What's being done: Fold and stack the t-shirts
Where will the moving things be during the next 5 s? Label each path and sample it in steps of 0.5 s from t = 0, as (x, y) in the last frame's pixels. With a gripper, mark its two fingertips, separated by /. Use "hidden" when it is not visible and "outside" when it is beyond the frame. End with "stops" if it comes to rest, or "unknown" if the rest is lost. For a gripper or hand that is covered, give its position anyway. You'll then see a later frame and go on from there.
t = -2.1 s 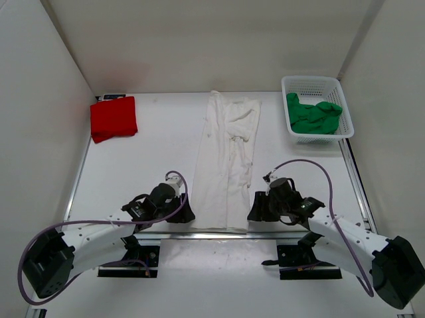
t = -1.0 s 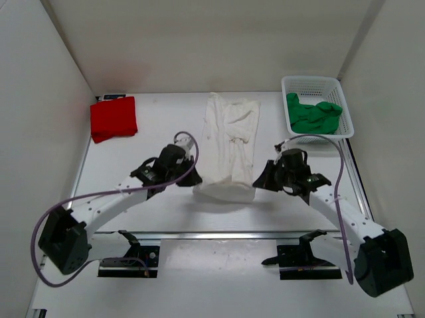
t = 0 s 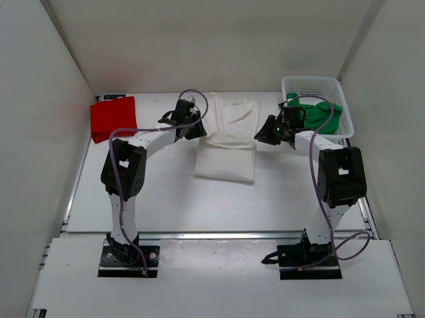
white t-shirt: (228, 142) (228, 142) (224, 147) (220, 151) (218, 154) (218, 154) (223, 163) (224, 175) (226, 154) (227, 136) (228, 138)
robot's left gripper: (200, 135)/(205, 134) (206, 154)/(211, 153) (199, 180)/(203, 179) (186, 187)/(203, 185) (191, 195)/(203, 193) (196, 195)/(201, 194) (197, 197)/(197, 197) (195, 209)/(195, 209) (199, 132)/(199, 132) (190, 119)/(199, 114) (212, 135)/(219, 133)
robot's right gripper: (256, 137)/(259, 139) (242, 157)/(243, 158) (248, 181)/(250, 181) (249, 182)/(251, 182) (245, 192)/(247, 193) (253, 189)/(259, 190) (248, 195)/(250, 195) (249, 209)/(250, 209) (256, 133)/(257, 134) (251, 110)/(255, 112) (240, 136)/(242, 137)

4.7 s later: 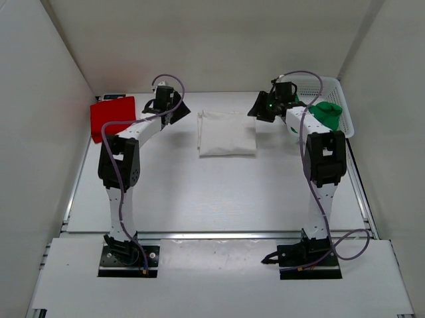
white t-shirt: (227, 134) (228, 141) (223, 166) (222, 157) (222, 147) (176, 133) (117, 123) stops
robot's left gripper: (182, 117)/(191, 112) (207, 154)/(213, 152) (197, 189)/(206, 186) (187, 172)/(204, 167) (210, 153)/(210, 153) (165, 96)/(165, 96) (107, 139)/(116, 123) (188, 146)/(204, 141) (220, 202)/(235, 206) (219, 199)/(234, 202) (214, 191)/(229, 193)
robot's right gripper: (248, 115)/(256, 118) (242, 152)/(243, 153) (246, 181)/(248, 181) (243, 183)/(247, 183) (243, 186)/(247, 186) (246, 183)/(251, 184) (242, 187)/(248, 188) (256, 126)/(258, 127) (317, 114)/(327, 119) (313, 116)/(318, 119) (315, 96)/(316, 97)

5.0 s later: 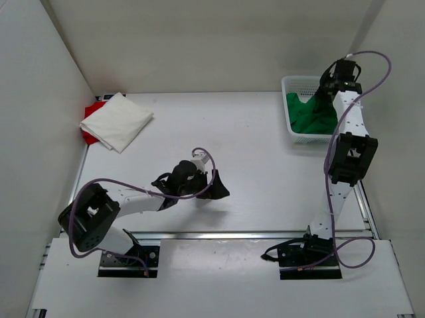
green t-shirt: (313, 115) (258, 84) (230, 187) (232, 187) (231, 186) (230, 187) (230, 187) (230, 187) (229, 187) (224, 186) (216, 187)
robot's left gripper: (214, 191)/(229, 193) (183, 165)/(197, 161) (157, 168)/(169, 160) (167, 175)/(182, 169) (174, 180)/(190, 176) (185, 175)/(196, 174) (191, 171)/(203, 170) (219, 174)/(233, 177) (222, 176)/(222, 176) (205, 158)/(205, 158) (199, 156)/(199, 156)
robot's right gripper: (315, 96)/(316, 97) (255, 44)/(258, 44) (240, 114)/(241, 114) (218, 123)/(226, 123) (240, 162)/(249, 163) (258, 174)/(263, 175) (267, 176)/(275, 178) (270, 183)/(280, 187) (271, 181)/(273, 182) (272, 165)/(274, 166) (256, 166)/(260, 167)

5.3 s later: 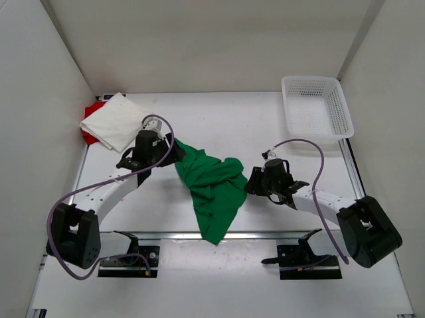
green t-shirt: (213, 187) (213, 187) (212, 186) (211, 184) (212, 173) stops
robot's left gripper: (173, 157)/(185, 153) (217, 162)/(232, 166) (224, 162)/(226, 163) (201, 148)/(201, 148) (145, 152)/(145, 152) (134, 179)/(144, 169) (136, 186)/(145, 177) (132, 178)/(140, 171) (132, 173)/(138, 168) (129, 172)/(137, 166) (136, 170)/(136, 170)
robot's right gripper: (245, 187)/(251, 188) (246, 188)/(252, 189) (244, 189)/(247, 190) (247, 184)/(249, 184) (267, 149)/(268, 150) (260, 168)/(265, 170) (259, 186)/(264, 188) (253, 191)/(259, 192) (252, 190)/(258, 192) (251, 190)/(257, 191) (249, 191)/(255, 192)

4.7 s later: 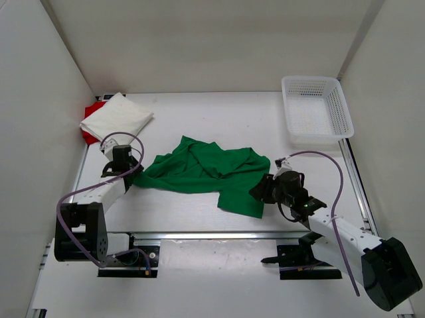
green t-shirt: (214, 174) (213, 174) (210, 175) (207, 176) (206, 176) (209, 169) (211, 162) stops
robot's left gripper: (131, 172)/(138, 166) (134, 171)/(134, 171) (130, 197)/(139, 188) (128, 190)/(143, 178) (140, 186)/(152, 180) (156, 151)/(156, 151) (136, 155)/(151, 144) (133, 188)/(140, 180) (137, 185)/(139, 181) (140, 176)/(140, 176) (143, 171)/(143, 171)
robot's right gripper: (250, 191)/(256, 192) (249, 189)/(255, 190) (247, 184)/(254, 186) (252, 174)/(260, 176) (263, 170)/(271, 174) (269, 156)/(271, 157) (268, 148)/(276, 153) (256, 171)/(265, 174) (256, 182)/(264, 184) (269, 190)/(278, 194) (272, 193)/(279, 196)

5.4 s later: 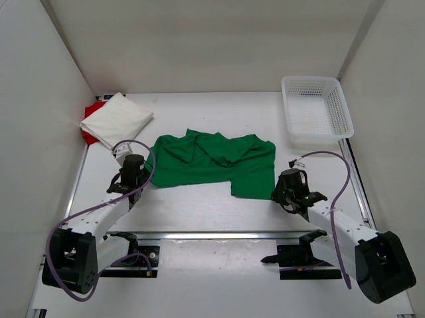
green t-shirt: (212, 162) (217, 160) (221, 135) (218, 135) (213, 124) (209, 99) (211, 151) (212, 150) (212, 144) stops
robot's left gripper: (145, 170)/(145, 170) (152, 147)/(152, 147) (114, 68)/(114, 68) (129, 94)/(129, 94) (129, 61)/(129, 61) (132, 105)/(132, 105) (135, 172)/(135, 172) (135, 175)/(135, 175) (138, 147)/(138, 147) (136, 151)/(145, 144) (134, 165)/(142, 159)
robot's right gripper: (272, 195)/(276, 196) (274, 168)/(275, 169) (308, 67)/(311, 67) (288, 57)/(291, 57) (301, 30)/(303, 30) (288, 102)/(290, 103) (276, 192)/(277, 192) (281, 181)/(282, 181) (281, 147)/(283, 148) (274, 133)/(276, 134) (276, 148)/(278, 149)

